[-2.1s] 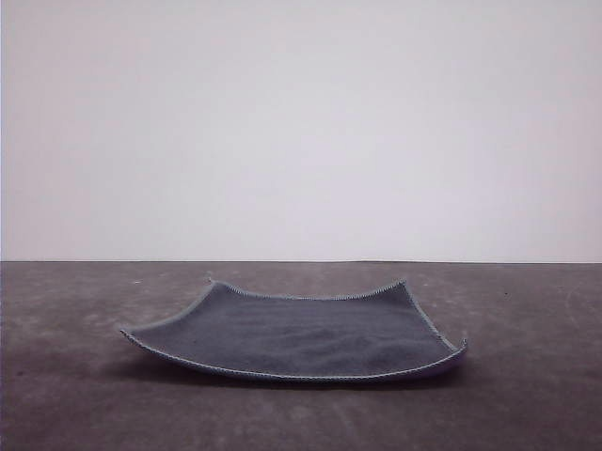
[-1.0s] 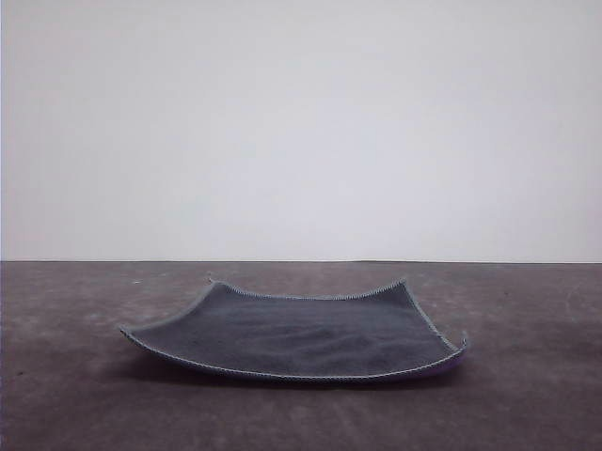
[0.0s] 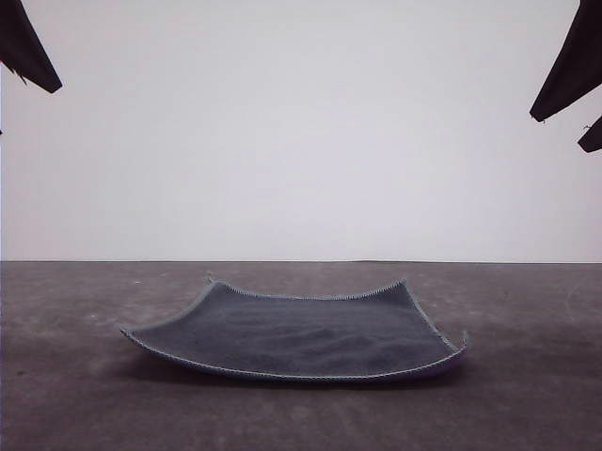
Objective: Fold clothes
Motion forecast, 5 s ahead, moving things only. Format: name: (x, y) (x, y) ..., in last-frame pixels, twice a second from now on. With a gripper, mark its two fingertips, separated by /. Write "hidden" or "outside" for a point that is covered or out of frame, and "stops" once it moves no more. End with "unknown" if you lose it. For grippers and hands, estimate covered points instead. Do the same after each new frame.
robot's left gripper: (9, 129)/(51, 97) (31, 131)/(75, 100) (118, 190)/(154, 170) (180, 233)/(210, 217) (197, 282)/(226, 267) (218, 299)/(246, 282) (229, 295)/(256, 276) (230, 294)/(257, 275) (232, 291)/(259, 273) (238, 288)/(244, 284) (229, 293)/(230, 293)
robot's right gripper: (533, 119)/(568, 142) (519, 149)/(559, 176) (451, 186)/(483, 212) (399, 236)/(425, 255) (388, 263)/(413, 281) (388, 266)/(413, 284) (383, 271)/(406, 289) (381, 286)/(403, 304) (378, 290)/(393, 304) (379, 304)/(383, 307) (383, 309)/(384, 310)

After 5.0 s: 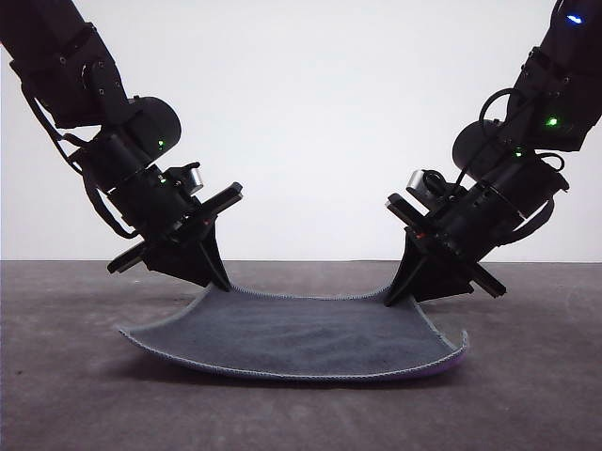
grey and purple cloth: (301, 336) (301, 336) (299, 334) (300, 329) (301, 323) (302, 317) (301, 312) (301, 313) (301, 321) (298, 328) (295, 335)
robot's left gripper: (229, 293)/(230, 293) (231, 294)/(231, 293) (237, 289)/(238, 289) (246, 270)/(247, 270) (248, 253)/(249, 253) (229, 251)/(229, 251) (214, 242)/(215, 241) (202, 247)/(203, 247) (190, 267)/(191, 267) (185, 268)/(185, 268) (184, 274)/(201, 266)
robot's right gripper: (383, 309)/(384, 310) (383, 309)/(383, 309) (387, 309)/(387, 309) (391, 295)/(391, 295) (384, 284)/(384, 284) (386, 255)/(387, 255) (389, 279)/(389, 279) (398, 278)/(398, 278) (386, 272)/(387, 272) (395, 298)/(396, 298) (407, 283)/(418, 284)

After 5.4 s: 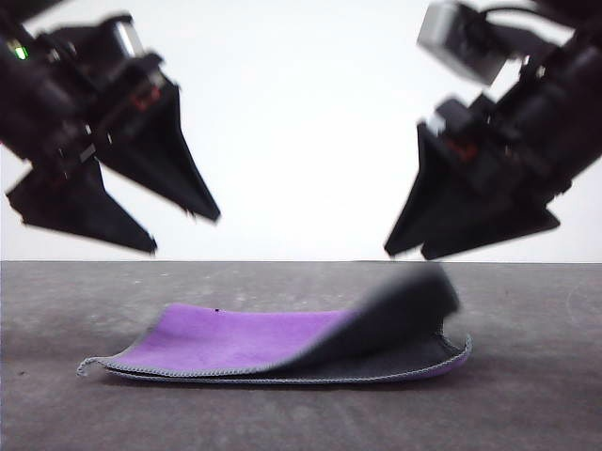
grey and purple cloth: (293, 340) (291, 345) (291, 347) (291, 347) (290, 347) (289, 347) (285, 344) (255, 340) (231, 334) (222, 332) (217, 332)
robot's left gripper: (170, 239)/(214, 216) (73, 222)/(125, 191) (53, 193)/(107, 157) (53, 190)/(107, 154) (59, 183)/(112, 146) (43, 173)/(98, 141) (24, 144)/(80, 114) stops
robot's right gripper: (387, 245)/(416, 252) (448, 213)/(483, 240) (486, 266)/(524, 305) (435, 307)/(469, 343) (392, 320)/(424, 352) (410, 346)/(416, 352) (404, 328)/(404, 328) (310, 271)/(310, 271) (252, 282)/(252, 282) (233, 267)/(233, 267) (216, 274)/(216, 274)

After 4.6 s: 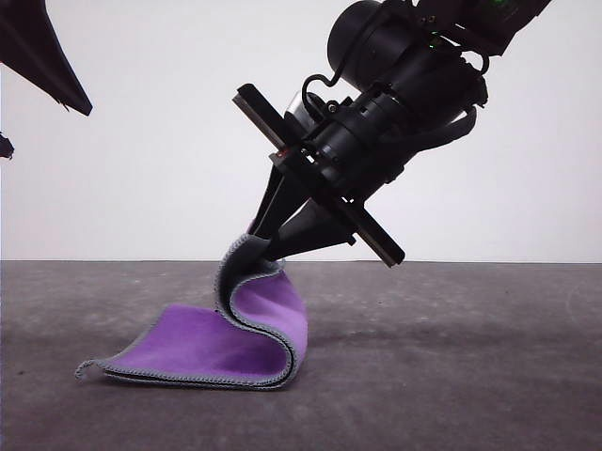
grey and purple cloth: (221, 332) (215, 332) (211, 331) (209, 338) stops
robot's left gripper: (23, 145)/(79, 116) (23, 145)/(78, 116) (23, 143)/(78, 115) (20, 138)/(76, 109) (11, 150)/(67, 121) (11, 150)/(67, 121) (43, 134)/(43, 134) (42, 134)/(42, 134) outside outside outside
robot's right gripper: (230, 267)/(230, 267) (211, 275)/(211, 275) (184, 257)/(209, 282) (199, 227)/(210, 238) (371, 150)/(375, 152) (503, 188)/(504, 188) (500, 184)/(501, 185) (484, 162)/(485, 162) (463, 118)/(463, 119) (451, 78)/(451, 78) (448, 66)/(449, 66)

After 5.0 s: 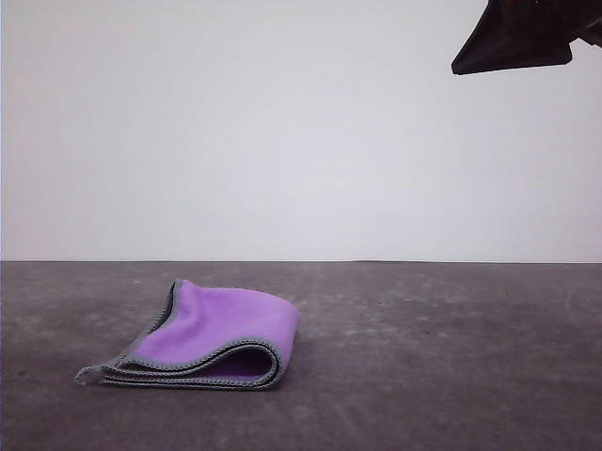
robot's right gripper: (448, 66)/(449, 66) (449, 65)/(450, 65) outside outside outside stops

